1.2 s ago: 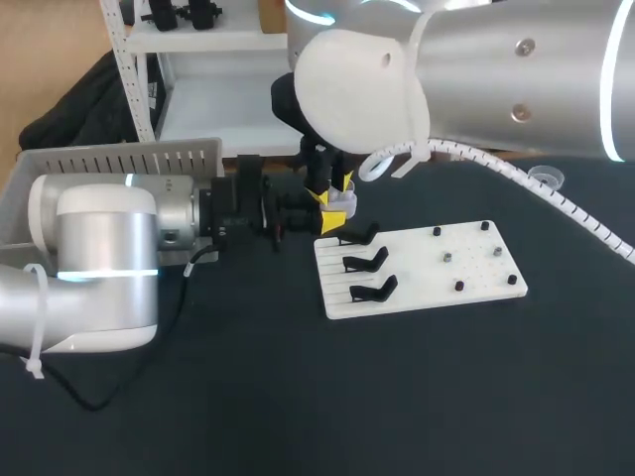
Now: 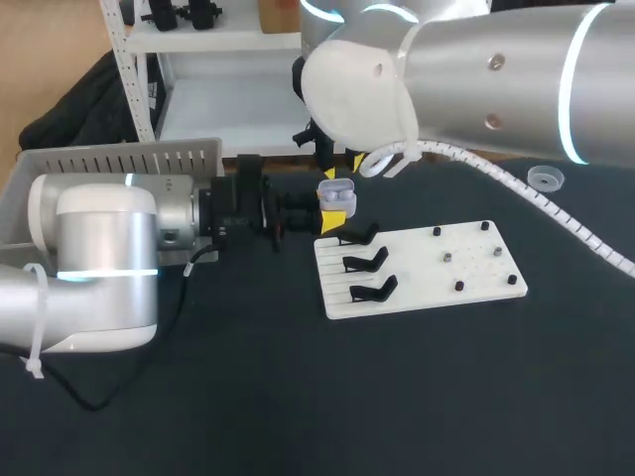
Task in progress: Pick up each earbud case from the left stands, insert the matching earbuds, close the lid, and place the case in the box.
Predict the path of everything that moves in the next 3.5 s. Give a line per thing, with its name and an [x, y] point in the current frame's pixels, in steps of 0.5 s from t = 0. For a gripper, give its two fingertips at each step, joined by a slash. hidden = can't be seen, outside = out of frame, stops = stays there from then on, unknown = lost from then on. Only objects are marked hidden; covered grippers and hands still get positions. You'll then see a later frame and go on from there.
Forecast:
lavender earbud case: [338, 202] [338, 202] [338, 202] [338, 202] [338, 202] [339, 203] [322, 190] [254, 151]
robot's left gripper: [341, 204]/[344, 215] [341, 204]/[344, 215] [341, 204]/[344, 215] [341, 204]/[344, 215] [341, 204]/[344, 215] [341, 204]/[344, 215] [334, 189]/[337, 200] [236, 142]/[239, 153]
robot's right gripper: [334, 175]/[351, 167] [338, 182]/[355, 173] [353, 170]/[373, 163] [339, 174]/[358, 168] [341, 180]/[360, 174] [343, 187]/[363, 181] [366, 172]/[393, 168] [370, 217]/[435, 209]

